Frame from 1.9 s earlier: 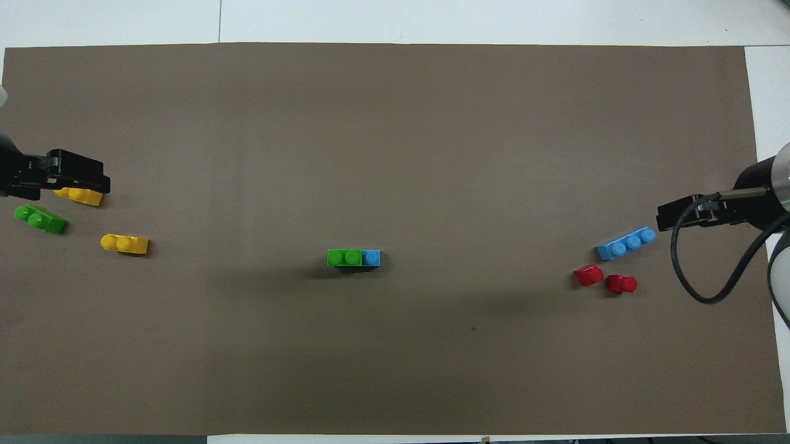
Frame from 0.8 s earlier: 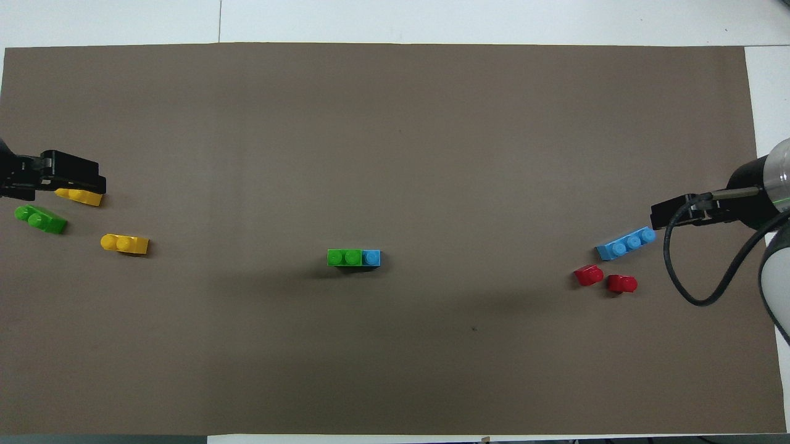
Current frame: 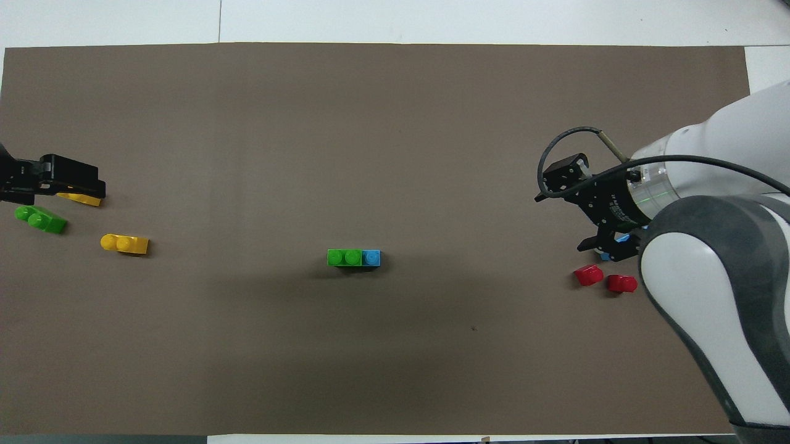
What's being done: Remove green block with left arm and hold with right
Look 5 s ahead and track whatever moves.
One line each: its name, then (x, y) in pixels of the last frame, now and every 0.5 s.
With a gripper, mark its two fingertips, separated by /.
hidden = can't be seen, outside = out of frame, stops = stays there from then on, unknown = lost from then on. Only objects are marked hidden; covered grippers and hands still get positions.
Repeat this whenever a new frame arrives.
robot's left gripper: (97, 188)/(30, 195) (98, 190)/(30, 196) (111, 197)/(45, 212) (174, 221)/(115, 255) (233, 221)/(197, 275) (280, 232)/(266, 290) (318, 251)/(315, 305) (329, 247)/(332, 297) (333, 241)/(336, 289) (341, 246)/(344, 293) (339, 245)/(342, 292)
robot's right gripper: (579, 243)/(540, 198) (516, 253)/(496, 200) (462, 261)/(452, 210) (432, 270)/(427, 223) (411, 275)/(407, 230) (388, 282)/(386, 238) (382, 283)/(380, 240) (375, 270)/(374, 254) stops

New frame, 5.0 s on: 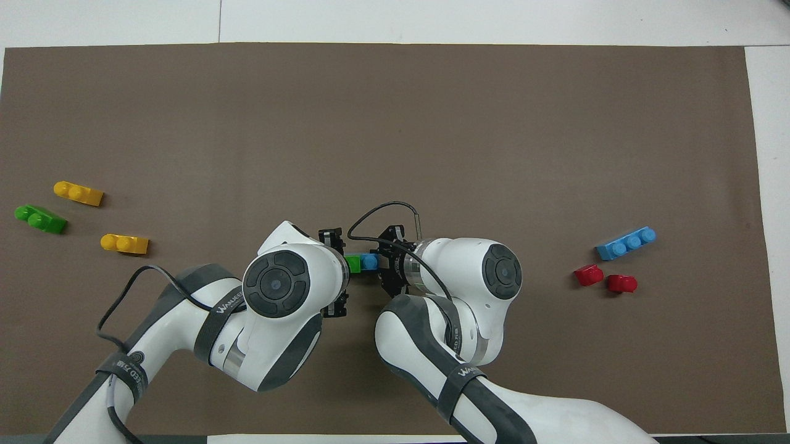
green block: (343, 264) (343, 265) (343, 265) (316, 264) (187, 245) (154, 223) (158, 196) (155, 181) (154, 174) stops
long blue block: (353, 263) (353, 263) (353, 263) (370, 251) (469, 186) (538, 179) (564, 190) (564, 202) stops
robot's left gripper: (339, 245)/(342, 291) (340, 254)/(340, 275) (339, 255)/(339, 272) (267, 243)/(265, 262) (168, 225)/(162, 244) (150, 206)/(140, 222) (160, 173)/(150, 187) (152, 164)/(143, 177) (160, 155)/(142, 181) (155, 138)/(124, 171) (133, 150)/(87, 175)
robot's right gripper: (375, 268)/(374, 252) (375, 269)/(374, 253) (375, 268)/(374, 252) (377, 257)/(376, 241) (479, 185)/(475, 167) (566, 186)/(563, 170) (583, 201)/(579, 185) (578, 209)/(574, 190) (599, 201)/(588, 157) (642, 196)/(611, 152) (718, 207)/(655, 188)

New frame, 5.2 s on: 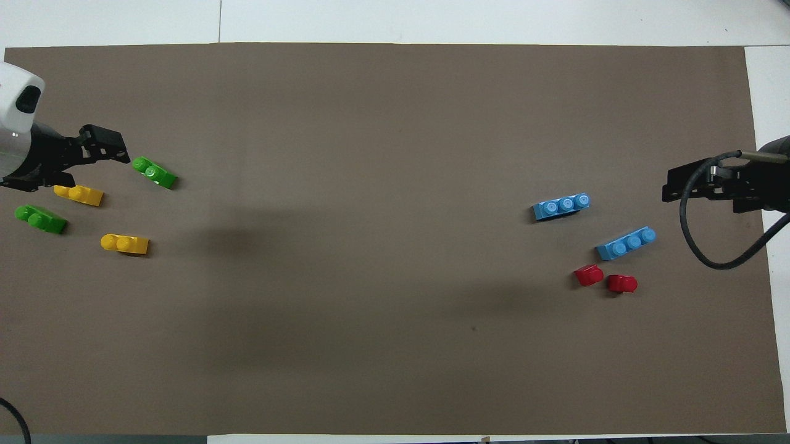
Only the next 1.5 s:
robot's left gripper: (123, 155)/(72, 178) (80, 190)/(15, 201) (78, 209)/(10, 213) (78, 212)/(10, 216)

